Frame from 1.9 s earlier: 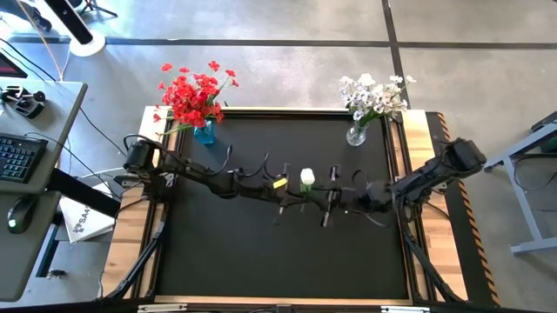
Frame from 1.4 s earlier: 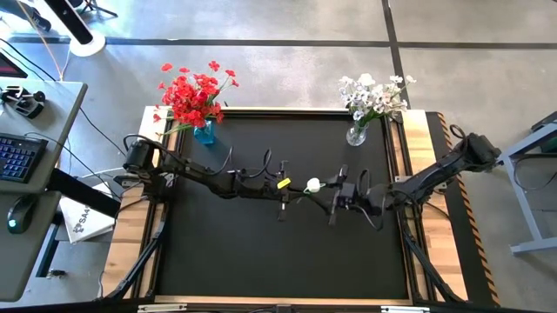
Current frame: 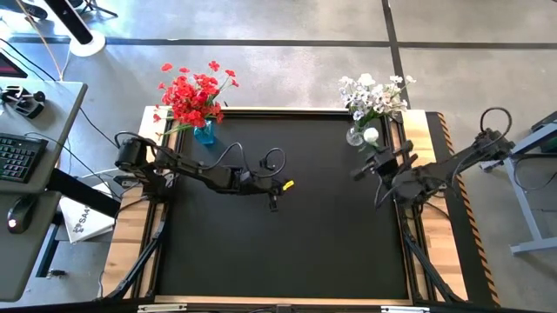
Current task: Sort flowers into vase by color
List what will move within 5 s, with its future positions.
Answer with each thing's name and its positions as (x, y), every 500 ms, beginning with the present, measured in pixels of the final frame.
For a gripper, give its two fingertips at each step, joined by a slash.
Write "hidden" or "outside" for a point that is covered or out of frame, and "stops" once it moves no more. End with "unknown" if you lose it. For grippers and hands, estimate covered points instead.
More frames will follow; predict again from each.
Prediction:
white rose with green stem: (367, 143) (360, 125) (360, 115) (360, 113) (363, 116) (366, 121) stops
left gripper: (286, 190)/(286, 185) (285, 191)/(285, 186) (286, 193)/(286, 187) (286, 192)/(286, 187) (286, 193)/(286, 187) (286, 193)/(286, 188) (286, 190)/(286, 184) (286, 186)/(286, 181) (286, 183)/(285, 177) (258, 177)/(257, 172) (230, 171)/(229, 167)
right gripper: (364, 149)/(366, 147) (359, 131)/(361, 129) (358, 122)/(360, 119) (357, 119)/(360, 116) (358, 119)/(363, 115) (359, 121)/(366, 115) (354, 143)/(359, 138) (350, 165)/(352, 161) (346, 187)/(346, 184) (348, 191)/(348, 189) (350, 196)/(350, 194)

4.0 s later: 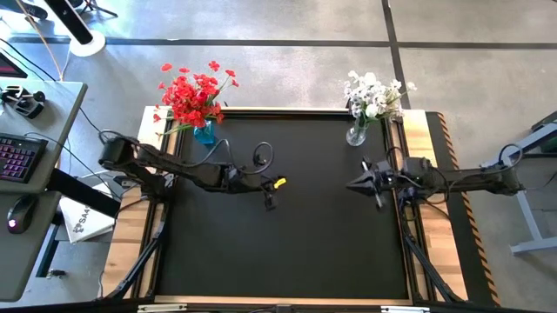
left gripper: (286, 183)/(285, 177) (258, 177)/(257, 172) (230, 171)/(229, 167) (219, 172)/(219, 167) (221, 177)/(220, 172) stops

